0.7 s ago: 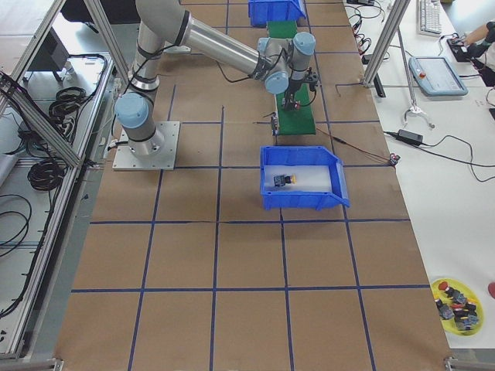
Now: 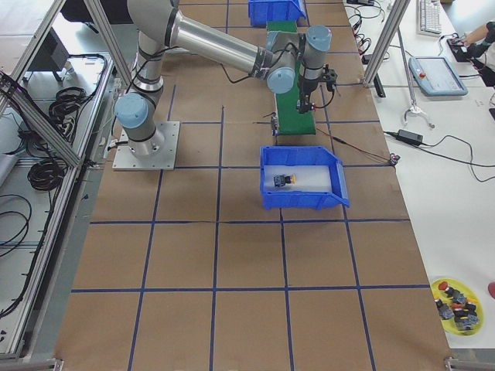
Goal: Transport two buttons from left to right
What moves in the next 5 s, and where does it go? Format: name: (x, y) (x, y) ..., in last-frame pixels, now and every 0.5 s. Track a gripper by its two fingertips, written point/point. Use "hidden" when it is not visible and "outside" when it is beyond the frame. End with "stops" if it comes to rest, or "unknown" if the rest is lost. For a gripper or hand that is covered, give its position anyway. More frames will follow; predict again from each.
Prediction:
red-capped push button: (306, 107) (315, 133) (324, 158) (320, 170) (316, 176) (312, 177) (309, 179) stops
robot's right gripper: (301, 106)/(301, 114) (317, 123)/(319, 132) (317, 155)/(320, 164) (314, 170)/(317, 179) (305, 175)/(308, 185) (301, 177)/(304, 186) (303, 176)/(306, 186) (306, 170)/(311, 186) (312, 145)/(321, 163) (303, 99)/(310, 117) (280, 59)/(279, 75)

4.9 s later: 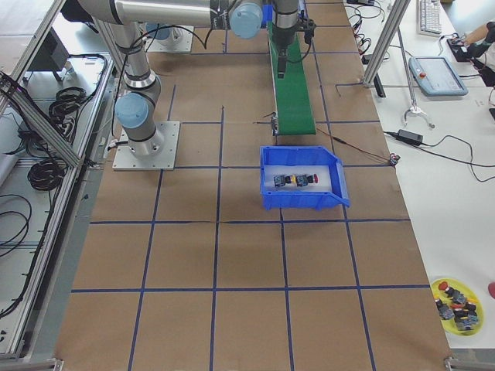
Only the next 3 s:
robot's right gripper: (282, 62)/(281, 78) (268, 48)/(267, 64) (262, 46)/(262, 61) stops

